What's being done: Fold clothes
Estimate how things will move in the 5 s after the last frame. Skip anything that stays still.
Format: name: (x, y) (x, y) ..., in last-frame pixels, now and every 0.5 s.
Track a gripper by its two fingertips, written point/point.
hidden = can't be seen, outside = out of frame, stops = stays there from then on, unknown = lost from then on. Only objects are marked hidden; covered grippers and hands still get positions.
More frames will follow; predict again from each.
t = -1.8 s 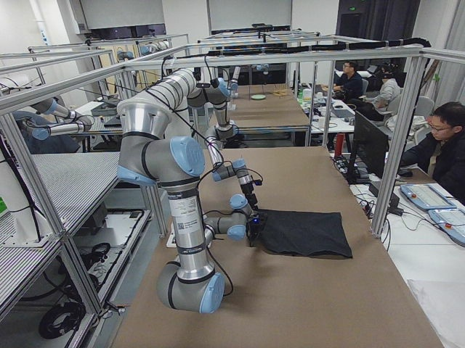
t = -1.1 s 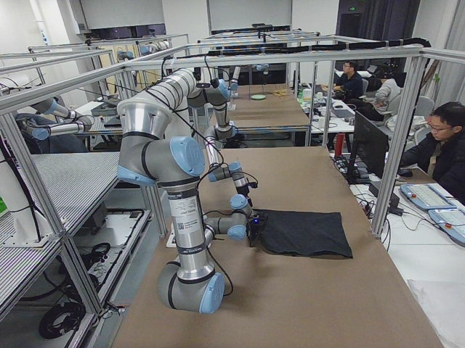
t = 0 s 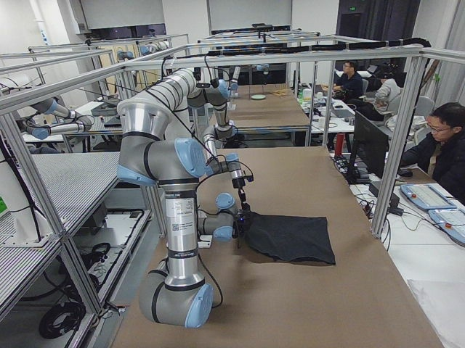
black garment: (287, 238) (278, 239) (277, 240) (280, 241) (284, 242) (287, 243) (291, 244) stops
left gripper: (238, 248)/(239, 246) (233, 246)/(234, 244) (237, 246)/(238, 244) (248, 247)/(248, 245) (258, 248)/(259, 246) (268, 249)/(269, 247) (278, 251)/(279, 248) (282, 252)/(283, 249) (285, 253)/(286, 250) (288, 254)/(288, 251) (289, 254)/(289, 252)
right gripper: (245, 206)/(246, 204) (240, 201)/(241, 200) (248, 200)/(248, 198) (266, 200)/(266, 199) (276, 200)/(276, 199) (282, 201)/(283, 199) (288, 201)/(289, 199) (290, 202)/(291, 200) (291, 203)/(292, 202) (293, 204)/(293, 203) (296, 207)/(296, 205)

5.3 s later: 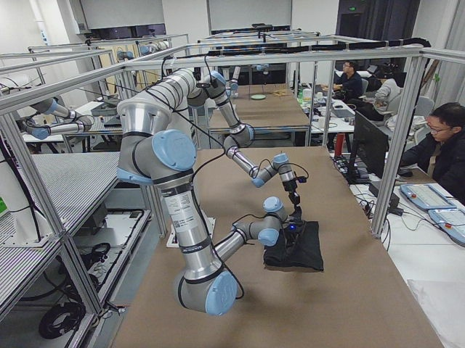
left gripper: (289, 254)/(290, 252) (292, 257)/(293, 254) (293, 257)/(293, 252) (293, 255)/(292, 248) (289, 242)/(288, 236) (291, 238)/(290, 233) (301, 244)/(300, 239) (312, 249)/(311, 243) (326, 253)/(324, 247) (341, 269)/(340, 263) (359, 304)/(363, 297)
right gripper: (297, 208)/(298, 207) (300, 210)/(302, 208) (302, 210)/(306, 210) (304, 209)/(310, 210) (308, 196)/(315, 198) (311, 189)/(318, 191) (310, 188)/(318, 190) (311, 186)/(318, 188) (313, 183)/(320, 185) (312, 174)/(319, 176) (308, 157)/(313, 159)

